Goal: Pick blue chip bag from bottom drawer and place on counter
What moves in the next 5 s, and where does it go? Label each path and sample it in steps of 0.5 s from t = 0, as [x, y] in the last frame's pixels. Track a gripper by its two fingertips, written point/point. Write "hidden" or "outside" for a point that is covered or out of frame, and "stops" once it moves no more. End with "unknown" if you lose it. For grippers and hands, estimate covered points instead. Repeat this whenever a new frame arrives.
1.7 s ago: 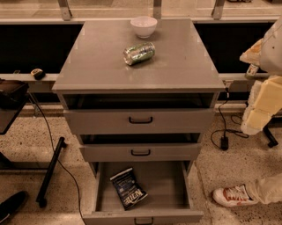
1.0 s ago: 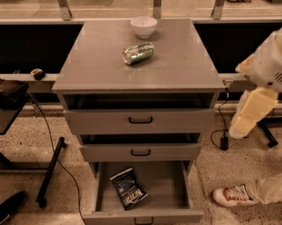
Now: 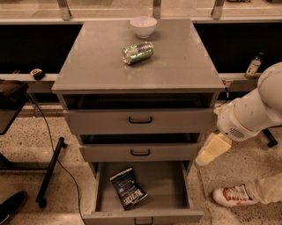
robot gripper: [200, 163]/[215, 111] [184, 177]/[205, 138] [177, 183]/[200, 147] [170, 187]/[191, 151] [149, 200]/[168, 161] [143, 200]/[162, 161] [129, 201]/[145, 163] [125, 199]/[139, 165] [125, 195]/[139, 162] [126, 194]/[140, 162] [128, 196]/[144, 165]

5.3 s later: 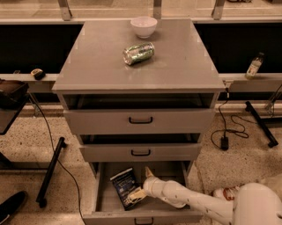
blue chip bag: [128, 188] [128, 188] [128, 188] [128, 188] [127, 188] [128, 188] [130, 187] [137, 181] [150, 175] [161, 168] [167, 158]
robot gripper: [130, 197]/[146, 167] [130, 198]/[147, 168] [131, 199]/[145, 171] [131, 199]/[143, 175] [131, 196]/[138, 180] [132, 193]/[135, 184] [133, 189]/[135, 184] [142, 183]/[144, 178] [154, 178]/[156, 172] [166, 171]/[167, 165] [173, 162]/[175, 156]

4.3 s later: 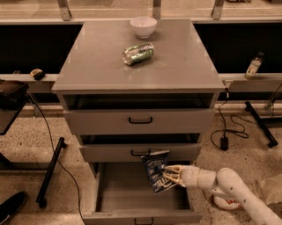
blue chip bag: [159, 171] [165, 161] [171, 151] [178, 138] [182, 118] [180, 91] [175, 62] [179, 51] [186, 51] [188, 59] [190, 66]
robot gripper: [163, 174]/[164, 168] [171, 165]/[172, 159] [179, 156]/[180, 149] [188, 143]/[190, 136] [196, 124]/[198, 116] [190, 96]/[192, 87] [184, 65]/[186, 56] [186, 53]/[189, 46] [190, 52]/[193, 45] [187, 63]/[202, 36] [185, 74]/[211, 27]

